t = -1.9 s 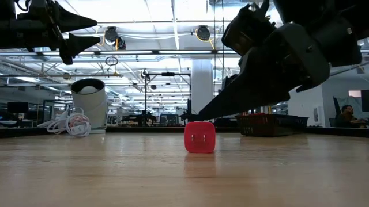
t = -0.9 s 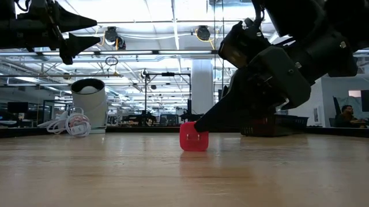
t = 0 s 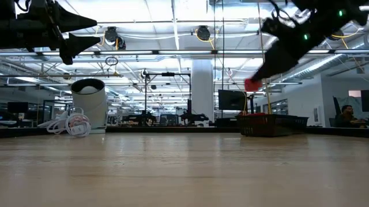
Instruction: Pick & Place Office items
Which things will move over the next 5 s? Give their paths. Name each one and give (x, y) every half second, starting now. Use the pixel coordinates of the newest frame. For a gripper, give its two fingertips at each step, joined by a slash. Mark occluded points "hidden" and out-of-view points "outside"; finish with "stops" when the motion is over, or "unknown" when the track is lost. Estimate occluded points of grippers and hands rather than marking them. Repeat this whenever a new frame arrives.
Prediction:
red plug adapter: (253, 85) (262, 101) (272, 117) stops
robot's left gripper: (101, 39)/(98, 23) (101, 39)/(98, 23) (101, 39)/(98, 23) (101, 39)/(98, 23) (101, 39)/(98, 23) (101, 39)/(98, 23) (101, 38)/(98, 23) (101, 59)/(96, 48) (100, 63)/(94, 53) stops
robot's right gripper: (251, 80)/(254, 78) (274, 115)/(279, 113) (266, 109)/(274, 106) (267, 57)/(263, 72) (293, 33)/(284, 52) (290, 54)/(285, 65) (286, 58)/(281, 69) stops

